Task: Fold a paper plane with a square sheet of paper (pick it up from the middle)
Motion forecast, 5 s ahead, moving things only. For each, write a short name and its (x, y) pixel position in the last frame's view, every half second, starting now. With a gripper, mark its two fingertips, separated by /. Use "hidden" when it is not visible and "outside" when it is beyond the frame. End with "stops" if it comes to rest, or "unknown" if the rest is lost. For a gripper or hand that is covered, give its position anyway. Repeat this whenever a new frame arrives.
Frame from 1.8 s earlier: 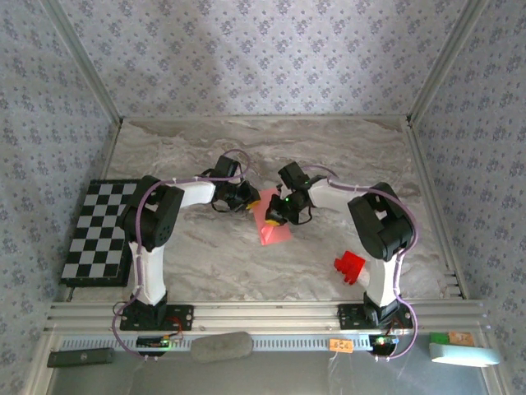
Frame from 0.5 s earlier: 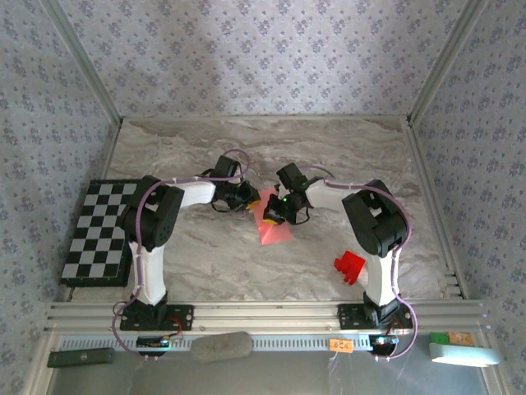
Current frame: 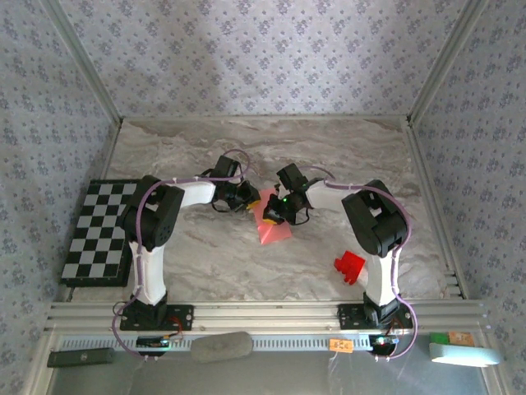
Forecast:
robot's left gripper: (257, 203)/(259, 201) (257, 203)/(259, 201) (257, 203)/(259, 201) (258, 201)/(260, 199) (244, 177)/(249, 173) (248, 205)/(249, 205) (256, 216)/(256, 216) stops

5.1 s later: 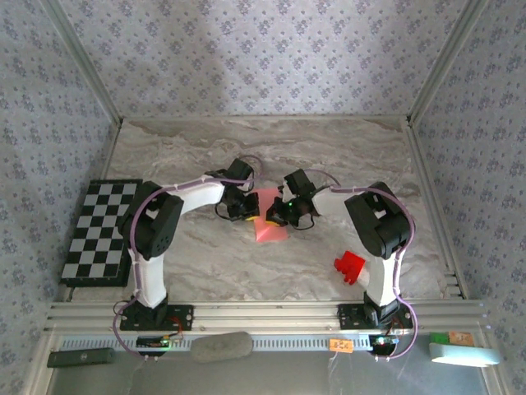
robot's left gripper: (256, 217)/(256, 217) (259, 225)/(260, 225) (260, 228)/(262, 228) (260, 230)/(260, 230) (251, 241)/(251, 241) (258, 225)/(258, 225) stops
robot's right gripper: (267, 221)/(267, 221) (265, 219)/(266, 219) (265, 218)/(265, 218) (265, 218)/(266, 218) (265, 218)/(266, 218) (265, 218)/(266, 218) (265, 217)/(265, 217) (267, 216)/(267, 216) (264, 219)/(265, 219) (282, 204)/(282, 204) (273, 208)/(274, 208)

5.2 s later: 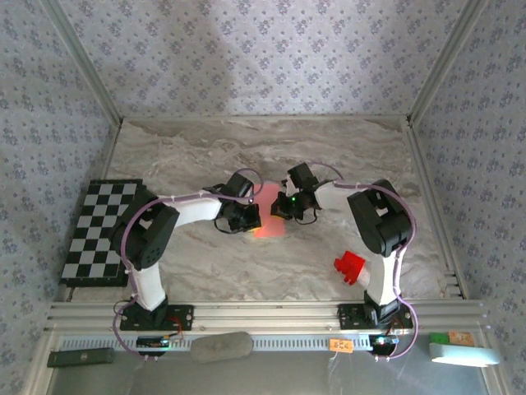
pink folded paper: (268, 211) (268, 209) (268, 209) (268, 208) (268, 208) (268, 208) (268, 208) (268, 207) (268, 207) (268, 203) (269, 188)
robot's left gripper: (259, 227)/(259, 227) (266, 218)/(266, 218) (267, 223)/(267, 223) (255, 237)/(257, 237) (258, 202)/(263, 200) (261, 204)/(263, 203) (257, 208)/(257, 208) (257, 207)/(257, 207) (257, 207)/(257, 207) (256, 208)/(258, 207) (233, 193)/(247, 182)
robot's right gripper: (272, 215)/(272, 215) (272, 213)/(272, 213) (273, 213)/(273, 213) (272, 213)/(272, 213) (278, 201)/(285, 205) (274, 204)/(283, 210) (272, 206)/(280, 211) (268, 208)/(276, 213) (266, 206)/(271, 211) (267, 210)/(268, 210) (270, 192)/(271, 192)

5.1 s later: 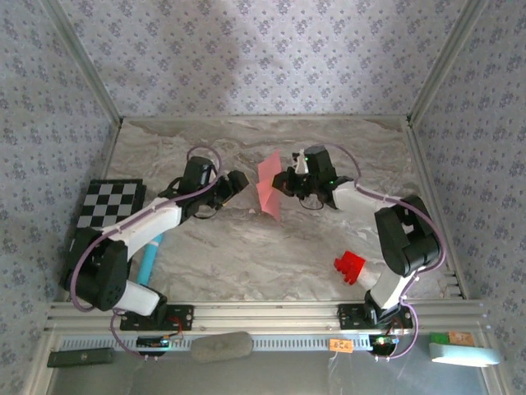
pink folded paper: (269, 185) (263, 169) (264, 168) (264, 167) (250, 172) (237, 185) (239, 199) (240, 201) (242, 202) (251, 206) (260, 209)
robot's left gripper: (232, 195)/(247, 182) (252, 189)/(262, 174) (258, 184)/(264, 175) (260, 179)/(261, 177) (250, 187)/(250, 186) (228, 188)/(229, 188) (243, 206)/(247, 208) (247, 206)/(263, 202) (200, 204)/(221, 189) (195, 210)/(217, 194) (205, 209)/(226, 194)
robot's right gripper: (271, 184)/(271, 185) (267, 168)/(267, 168) (267, 167)/(267, 167) (268, 169)/(268, 169) (283, 173)/(289, 181) (304, 175)/(316, 183) (316, 179)/(327, 186) (312, 182)/(323, 190) (250, 197)/(259, 199) (240, 205)/(248, 206) (264, 213)/(272, 213)

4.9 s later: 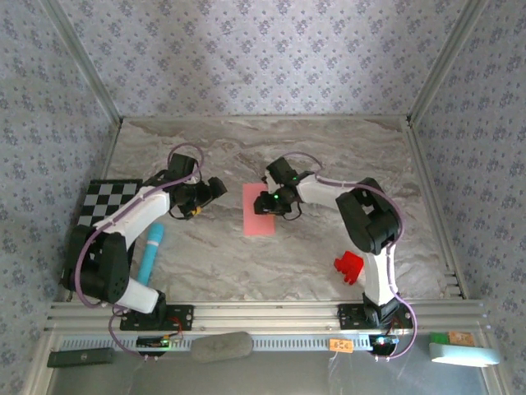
robot's left gripper: (201, 209)/(222, 193) (225, 219)/(247, 204) (242, 227)/(259, 213) (248, 228)/(258, 220) (251, 230)/(258, 224) (255, 231)/(262, 225) (257, 222)/(262, 217) (257, 216)/(261, 212) (259, 211)/(259, 211) (255, 210)/(255, 210) (249, 206)/(249, 206)
robot's right gripper: (258, 212)/(266, 213) (270, 206)/(278, 207) (273, 214)/(280, 216) (274, 214)/(281, 216) (274, 214)/(281, 216) (275, 213)/(282, 216) (275, 213)/(282, 216) (275, 213)/(282, 216) (274, 213)/(282, 216) (272, 200)/(289, 198) (258, 223)/(274, 206)

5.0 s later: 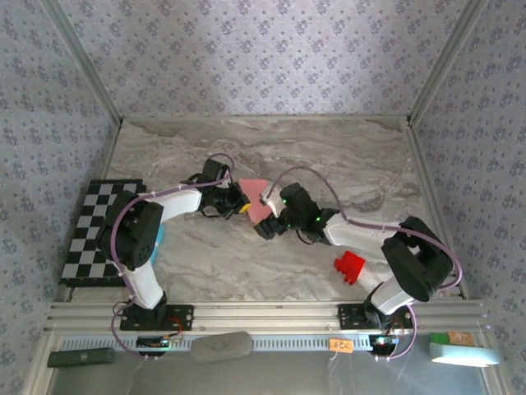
pink folded paper: (259, 203) (259, 203) (257, 205) (257, 206) (256, 210) (254, 216) (256, 216) (259, 216) stops
robot's left gripper: (249, 206)/(249, 206) (249, 206)/(249, 206) (248, 208)/(248, 208) (248, 209)/(248, 209) (231, 210)/(240, 202) (244, 204)/(248, 200) (246, 209)/(247, 208) (249, 208)/(249, 208) stops
robot's right gripper: (257, 224)/(274, 206) (253, 230)/(265, 213) (254, 225)/(261, 214) (255, 222)/(260, 215) (256, 228)/(257, 226) (255, 235)/(256, 234) (257, 231)/(257, 231) (259, 225)/(260, 225) stops

